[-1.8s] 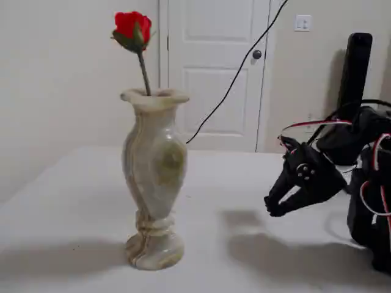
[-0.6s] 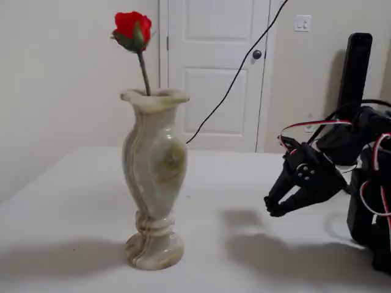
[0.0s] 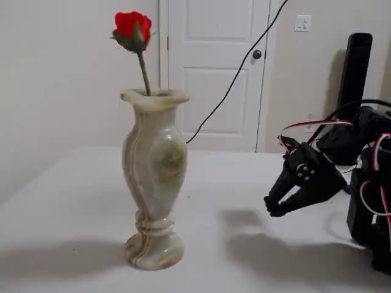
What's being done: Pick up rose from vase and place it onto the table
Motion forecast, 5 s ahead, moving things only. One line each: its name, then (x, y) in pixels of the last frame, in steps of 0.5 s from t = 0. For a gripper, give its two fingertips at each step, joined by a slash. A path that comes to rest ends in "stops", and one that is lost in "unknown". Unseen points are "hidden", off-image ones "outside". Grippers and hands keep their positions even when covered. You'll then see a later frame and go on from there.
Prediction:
red rose with green stem: (143, 74) (143, 74) (143, 74) (143, 74) (146, 76) (151, 68) (178, 27) (217, 7) (227, 48) (220, 111) (210, 153)
gripper: (271, 215)/(271, 215) (270, 216)/(270, 216) (244, 84)/(241, 78) (170, 41)/(163, 30) (137, 70)/(129, 65) (139, 65)/(139, 65) outside outside (223, 54)/(223, 54) (208, 114)/(208, 114) (188, 147)/(187, 147)

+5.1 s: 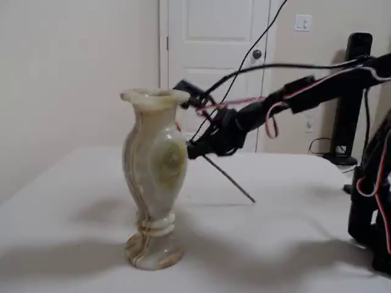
red rose with green stem: (208, 159) (201, 186) (188, 203) stops
gripper: (185, 154)/(185, 154) (177, 182)/(177, 182) (171, 182)/(163, 196) (179, 180)/(164, 203) (184, 163)/(178, 165) (222, 120)/(222, 120) (264, 129)/(264, 129) (274, 197)/(274, 197) (280, 215)/(280, 215) stops

